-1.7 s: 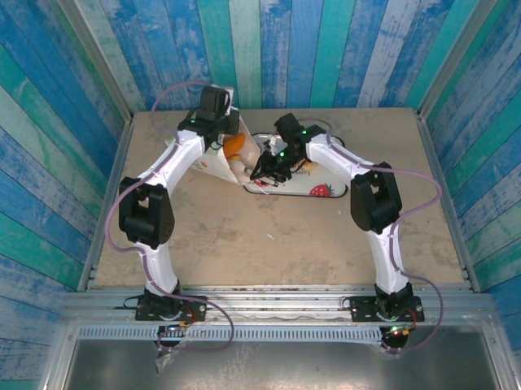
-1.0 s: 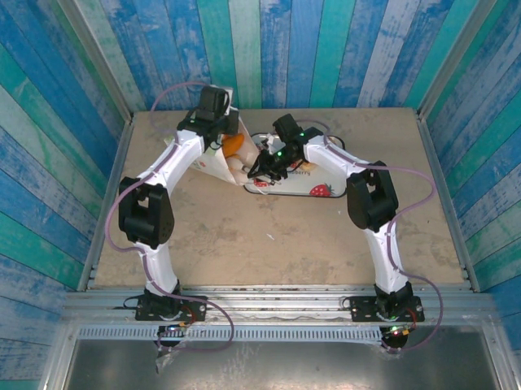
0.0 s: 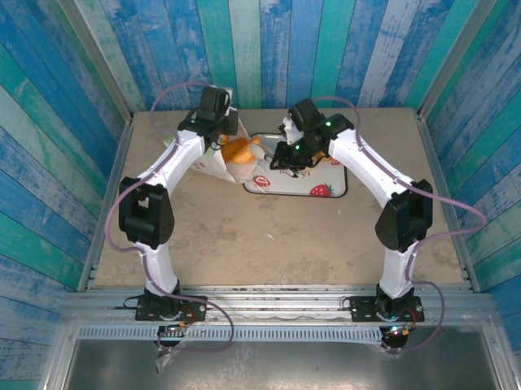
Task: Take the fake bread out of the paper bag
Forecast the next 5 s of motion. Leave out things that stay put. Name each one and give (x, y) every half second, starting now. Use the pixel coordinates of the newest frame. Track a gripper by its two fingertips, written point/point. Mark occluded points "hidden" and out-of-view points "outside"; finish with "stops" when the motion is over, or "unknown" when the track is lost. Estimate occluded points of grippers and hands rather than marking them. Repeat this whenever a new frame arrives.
white-tipped tongs: (279, 161) (314, 172) (343, 175) (351, 173) (342, 175) (328, 180) (316, 186) (311, 188) (311, 185) (311, 181) (314, 179)
oval sugared bread: (247, 151) (290, 165) (326, 168) (342, 169) hidden hidden hidden hidden hidden hidden (307, 185)
robot's right gripper: (271, 168)/(280, 169) (306, 178)/(315, 177) (345, 184)/(356, 183) (354, 183)/(364, 181) (348, 182)/(357, 178) (337, 186)/(345, 180) (322, 193)/(332, 185) (315, 198)/(324, 190) (314, 195)/(322, 188) (314, 189)/(323, 183) (316, 190)/(324, 184)

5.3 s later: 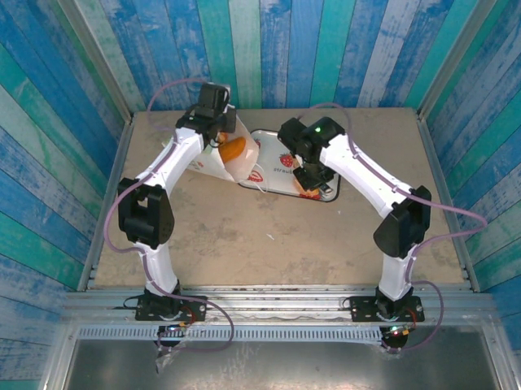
white-tipped tongs: (314, 177) (316, 187) (326, 185) (325, 178) (304, 173) (270, 171) (253, 171) (248, 167) (243, 163) (243, 164) (249, 165)
robot's right gripper: (313, 187)/(320, 183) (312, 208)/(319, 204) (327, 204)/(335, 201) (329, 192)/(337, 189) (301, 182)/(310, 181) (264, 175)/(275, 176) (249, 178)/(261, 181) (243, 173)/(255, 176) (239, 171)/(251, 174) (241, 172)/(247, 174) (244, 169)/(251, 171)

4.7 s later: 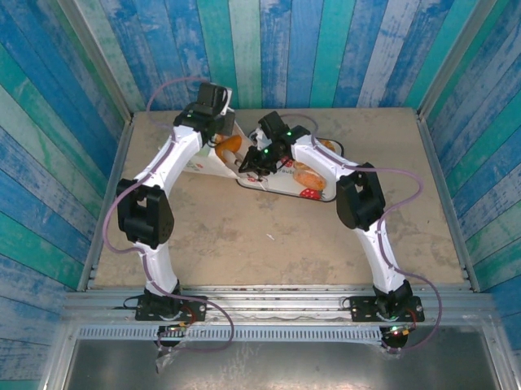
white paper bag: (210, 149) (208, 150) (205, 152) (204, 160) (204, 167) stops
white-tipped tongs: (243, 164) (253, 165) (263, 174) (283, 169) (295, 169) (298, 168) (291, 163) (287, 161) (292, 160) (289, 163) (277, 174)
long orange baguette: (225, 149) (224, 151) (228, 159) (244, 149) (261, 152) (269, 157) (263, 156) stops
triangular brown pastry: (217, 138) (212, 139) (209, 142) (208, 151) (213, 156) (217, 161) stops
yellow-orange oval bread: hidden (205, 152) (206, 156) (202, 167) (202, 175) (205, 181) (207, 184) stops
small golden bun: hidden hidden hidden (195, 156) (196, 161) (197, 165) stops
robot's left gripper: (223, 120)/(223, 120) (215, 116)/(215, 116) (207, 116)/(207, 116) (204, 127)/(204, 127) (206, 134)/(206, 134) (207, 135)/(207, 135) (207, 134)/(207, 134) stops
robot's right gripper: (240, 171)/(247, 174) (248, 169)/(254, 170) (258, 183)/(266, 184) (277, 178)/(284, 178) (307, 171)/(315, 172) (295, 175)/(303, 176) (286, 169)/(294, 170) (285, 169)/(297, 171) (289, 166)/(301, 170) (292, 170)/(302, 172) (269, 185)/(279, 184)

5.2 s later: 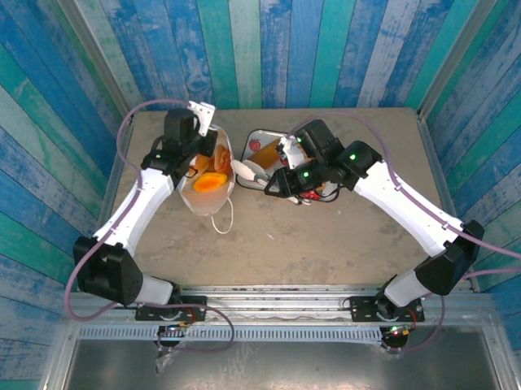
white paper bag: (205, 169) (206, 167) (212, 167) (215, 166) (217, 165) (219, 164) (219, 164) (217, 163) (213, 160) (208, 157) (205, 154)
white-tipped tongs: (270, 180) (254, 179) (247, 173) (244, 170) (242, 168) (240, 166) (242, 164) (244, 165) (250, 168) (260, 171) (275, 174)
triangular brown pastry: (221, 159) (221, 156) (225, 151) (225, 151) (225, 149) (225, 147) (227, 145) (228, 144) (229, 143) (229, 142) (240, 142)
yellow-orange oval bread: (210, 181) (211, 180) (214, 176) (214, 175) (214, 171) (214, 168) (214, 167) (213, 168) (210, 169) (207, 169) (204, 168)
small golden bun: (201, 163) (204, 160) (208, 158) (208, 158) (208, 157) (209, 156) (210, 155) (210, 154) (207, 154) (202, 154) (199, 153)
robot's left gripper: (209, 129)/(209, 129) (207, 126)/(207, 126) (210, 125)/(211, 125) (210, 126)/(210, 126) (213, 127)/(214, 127) (216, 128)/(216, 128) (216, 129)/(216, 129) (215, 126)/(216, 126) (210, 124)/(210, 124) (204, 121)/(204, 121) (200, 120)/(200, 120)
robot's right gripper: (266, 192)/(276, 190) (250, 191)/(260, 188) (244, 185)/(254, 182) (243, 180)/(255, 177) (239, 179)/(253, 175) (237, 177)/(250, 174) (241, 174)/(248, 173) (240, 175)/(247, 174) (245, 176)/(251, 173) (255, 181)/(261, 178) (270, 184)/(276, 181)

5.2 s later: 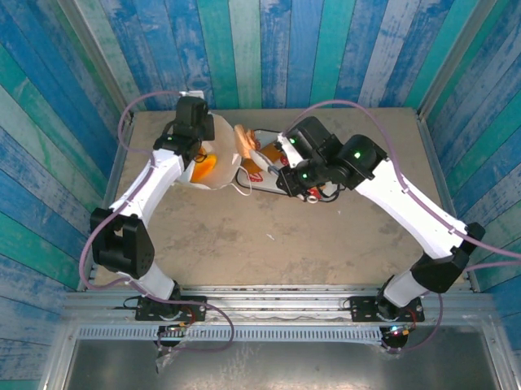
white paper bag: (204, 154) (205, 153) (205, 153) (205, 153) (205, 153) (205, 153) (205, 153) (205, 153) (206, 153) (209, 157) (211, 165)
white-tipped tongs: (282, 175) (298, 174) (307, 175) (304, 178) (301, 183) (298, 190) (298, 190) (298, 186) (290, 181) (260, 172) (241, 175)
triangular brown pastry: (245, 141) (268, 146) (282, 152) (282, 159) (281, 167) (279, 174) stops
robot's left gripper: (199, 120)/(199, 120) (198, 120)/(199, 120) (198, 121)/(199, 121) (199, 122)/(199, 122) (199, 123)/(199, 123) (200, 123)/(200, 123) (200, 123)/(200, 123) (200, 123)/(200, 123) (201, 125)/(202, 125) (204, 130)/(204, 130) (209, 138)/(209, 138)
robot's right gripper: (278, 185)/(285, 182) (300, 184)/(307, 182) (303, 186)/(310, 183) (306, 186)/(313, 183) (299, 200)/(305, 196) (300, 207)/(308, 202) (298, 208)/(309, 201) (299, 205)/(309, 199) (285, 193)/(295, 188) (256, 183)/(264, 180) (237, 186)/(247, 184)

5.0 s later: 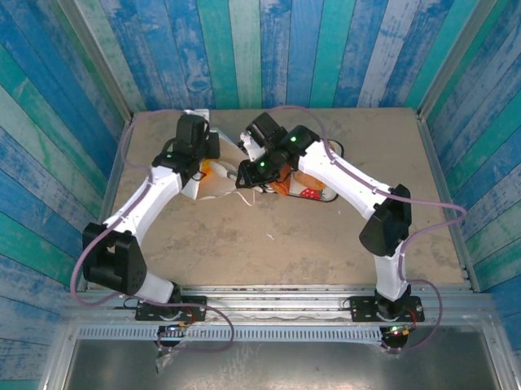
white paper bag: (211, 165) (211, 169) (211, 174) (212, 177) (212, 178) (211, 179) (210, 178) (207, 174) stops
white-tipped tongs: (241, 175) (238, 180) (235, 185) (233, 188) (233, 188) (238, 186) (248, 186) (262, 187) (289, 184) (319, 172) (326, 167)
yellow-orange oval bread: (204, 170) (207, 172) (210, 175) (212, 177) (211, 177) (210, 177) (214, 175) (225, 172) (252, 161) (292, 144) (304, 140)
robot's left gripper: (209, 138)/(209, 138) (210, 144)/(210, 144) (214, 146)/(214, 146) (217, 148)/(217, 148) (217, 148)/(217, 148) (216, 147)/(216, 147) (212, 142)/(213, 142) (208, 136)/(209, 135) (203, 134)/(203, 134) stops
robot's right gripper: (237, 186)/(247, 184) (230, 186)/(241, 186) (231, 192)/(244, 192) (228, 197)/(241, 197) (229, 196)/(237, 196) (233, 195)/(239, 194) (242, 195)/(248, 194) (256, 196)/(262, 194) (284, 193)/(291, 190) (320, 180)/(327, 180) (314, 173)/(321, 173)

